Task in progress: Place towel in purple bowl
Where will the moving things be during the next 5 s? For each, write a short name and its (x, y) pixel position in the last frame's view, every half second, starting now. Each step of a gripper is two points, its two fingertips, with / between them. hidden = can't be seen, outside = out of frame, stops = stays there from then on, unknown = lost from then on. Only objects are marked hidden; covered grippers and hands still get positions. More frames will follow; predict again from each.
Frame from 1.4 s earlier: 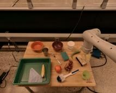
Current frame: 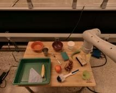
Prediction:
robot's right gripper: (86, 63)/(79, 53) (86, 63)/(79, 53) (86, 63)/(79, 53) (86, 63)/(79, 53) (84, 61)/(79, 50) (82, 61)/(79, 50) (79, 61)/(79, 50) (76, 63)/(78, 52) (75, 64)/(76, 53) (75, 64)/(76, 53) (72, 66)/(75, 55)

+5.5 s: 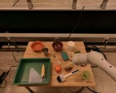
robot's right gripper: (64, 67)/(68, 55) (55, 71)/(58, 58) (48, 77)/(51, 62) (46, 77)/(50, 63) (46, 77)/(49, 63) (37, 79)/(40, 64) (27, 80)/(31, 66) (29, 78)/(34, 65) (28, 78)/(33, 65) (27, 79)/(32, 66) (27, 81)/(32, 68)

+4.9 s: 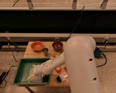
robot's right gripper: (27, 81)/(31, 68) (28, 79)/(31, 70) (30, 75)/(31, 73) (29, 76)/(31, 72) (28, 80)/(32, 68) (28, 81)/(32, 68) (28, 80)/(32, 68) stops

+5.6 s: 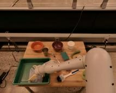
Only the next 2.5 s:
robot's right gripper: (28, 81)/(32, 68) (28, 81)/(32, 69) (28, 82)/(32, 69) (28, 80)/(30, 72) (30, 76)/(30, 75) (30, 74)/(31, 73)

